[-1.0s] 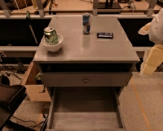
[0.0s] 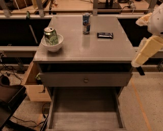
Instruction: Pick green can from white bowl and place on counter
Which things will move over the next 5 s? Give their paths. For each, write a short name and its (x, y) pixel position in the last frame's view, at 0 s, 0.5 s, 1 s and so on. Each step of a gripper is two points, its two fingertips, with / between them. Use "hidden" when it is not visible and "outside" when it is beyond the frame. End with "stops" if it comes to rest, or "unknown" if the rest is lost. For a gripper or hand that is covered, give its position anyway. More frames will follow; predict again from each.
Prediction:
robot gripper: (134, 65)/(137, 23) (116, 50)/(125, 11) (100, 42)/(113, 8) (96, 40)/(109, 6) (87, 38)/(99, 7) (74, 35)/(85, 8) (62, 35)/(73, 12) (54, 39)/(65, 18) (49, 42)/(59, 21) (45, 39)/(53, 25) (41, 37)/(47, 28)

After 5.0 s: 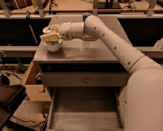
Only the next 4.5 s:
green soda can: (51, 38) (50, 36) (50, 30) (61, 29) (72, 29) (75, 32) (77, 35) (79, 37) (77, 40) (76, 40)
robot gripper: (41, 37)/(47, 28) (40, 35)/(46, 25) (40, 28)/(45, 18) (51, 27)/(57, 17) (62, 26)/(68, 16) (66, 29)/(72, 19) (69, 32)/(75, 23) (71, 34)/(77, 27) (70, 36)/(76, 30) (68, 37)/(75, 30)

